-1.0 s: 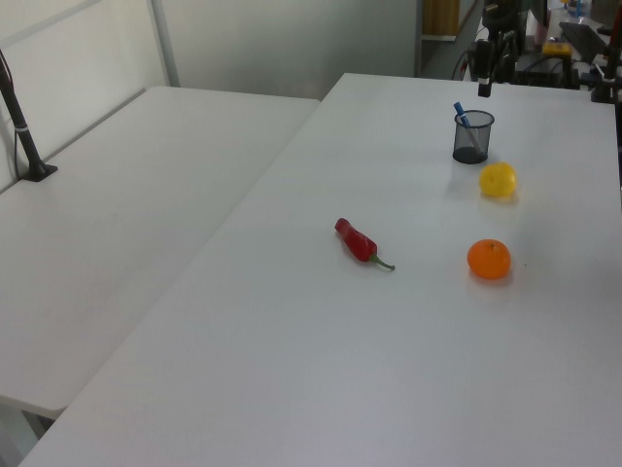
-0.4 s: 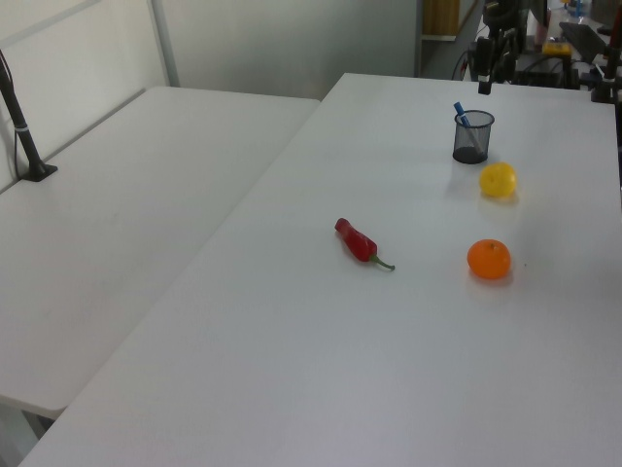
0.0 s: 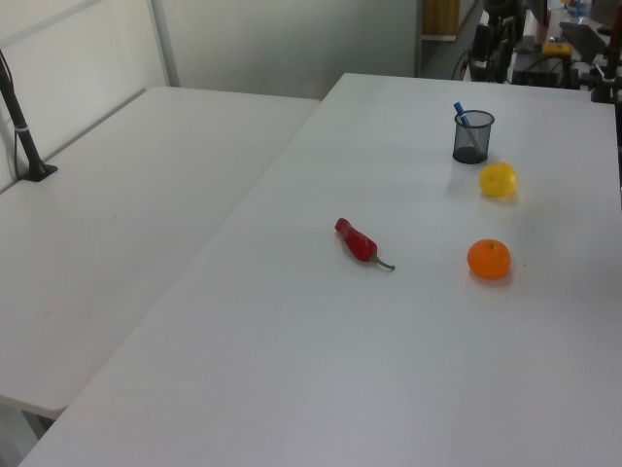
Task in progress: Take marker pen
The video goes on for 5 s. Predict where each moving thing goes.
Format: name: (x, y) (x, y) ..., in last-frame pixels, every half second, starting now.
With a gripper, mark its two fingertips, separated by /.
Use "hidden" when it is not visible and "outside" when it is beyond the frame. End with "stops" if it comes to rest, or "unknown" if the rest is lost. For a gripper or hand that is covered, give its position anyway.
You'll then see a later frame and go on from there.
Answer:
blue and white marker pen: (469, 129) (469, 129) (469, 129) (469, 129) (469, 129) (469, 129) (465, 125) (457, 90) (463, 79) (463, 99) (455, 140)
gripper: (502, 68)/(480, 80) (484, 62)/(464, 74) (470, 89)/(450, 102) (467, 95)/(454, 102) (465, 101)/(453, 107) (462, 104)/(454, 109) (455, 102)/(451, 105) (448, 63)/(443, 65) (454, 45)/(449, 46) (455, 70)/(450, 71) (435, 117)/(431, 119)

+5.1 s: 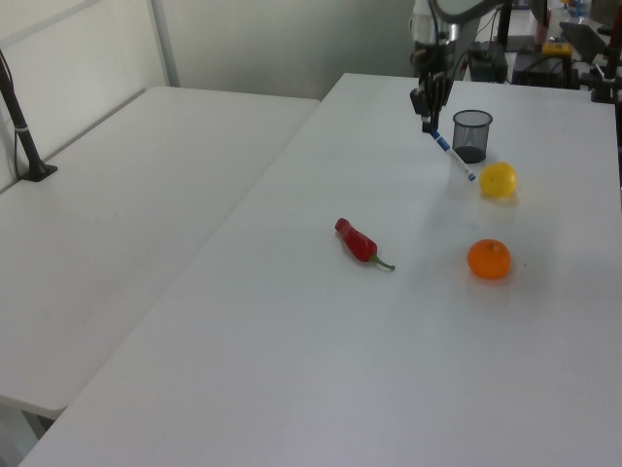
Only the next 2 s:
blue and white marker pen: (452, 154) (450, 194) (448, 208) (447, 211) (445, 216)
gripper: (432, 131)/(428, 134) (428, 172)/(424, 176) (425, 183)/(419, 191) (426, 162)/(410, 180) (449, 112)/(427, 130)

